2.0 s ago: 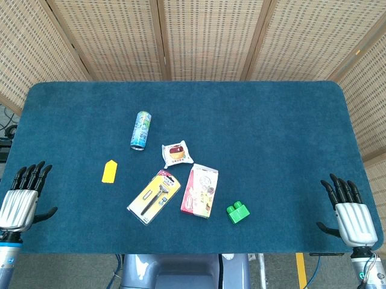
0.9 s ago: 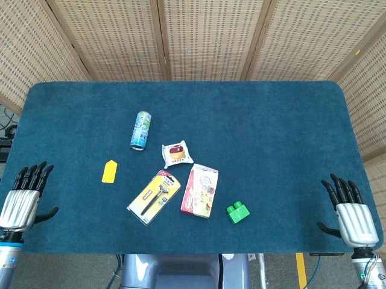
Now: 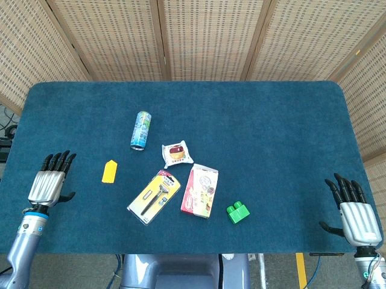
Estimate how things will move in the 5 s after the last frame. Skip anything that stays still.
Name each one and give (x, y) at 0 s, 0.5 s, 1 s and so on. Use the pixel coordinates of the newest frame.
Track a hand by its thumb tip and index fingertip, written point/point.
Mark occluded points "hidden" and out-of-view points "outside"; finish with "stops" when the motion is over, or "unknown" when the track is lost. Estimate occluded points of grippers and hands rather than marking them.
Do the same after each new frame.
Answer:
left robot hand: (74, 193)/(75, 154) (91, 185)/(94, 151) (100, 184)/(105, 150) (108, 182)/(114, 151) (110, 181)/(116, 151) (111, 176)/(117, 151) (107, 179)/(114, 153) (101, 183)/(109, 156) (104, 182)/(111, 154) (104, 180)/(110, 151) (103, 179)/(109, 152)
right robot hand: (320, 222)/(326, 180) (322, 221)/(328, 179) (322, 221)/(329, 179) (323, 220)/(331, 178) stops

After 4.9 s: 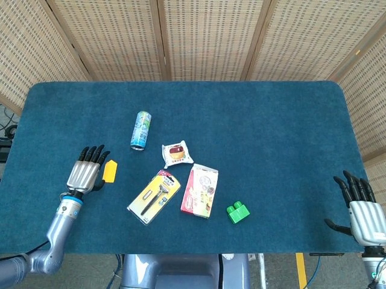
left robot hand: (104, 180)/(109, 152) (103, 177)/(107, 153) (102, 180)/(107, 158) (102, 182)/(108, 156) (103, 182)/(110, 154) (104, 182)/(112, 154) (105, 181)/(113, 154) (107, 179)/(114, 153) (108, 177)/(114, 159) (109, 177)/(112, 166) (108, 176)/(110, 168)

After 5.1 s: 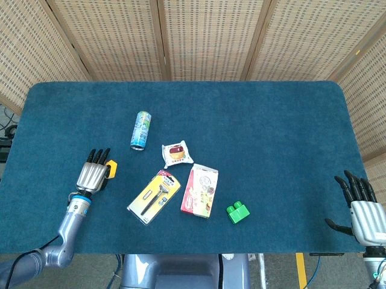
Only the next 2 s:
yellow tape strip: (110, 169) (111, 168) (110, 164) (111, 150) (111, 147)
left robot hand: (108, 175)/(109, 168) (108, 171)/(109, 163) (107, 162)/(109, 153) (107, 145)/(107, 137) (105, 147)/(104, 121)

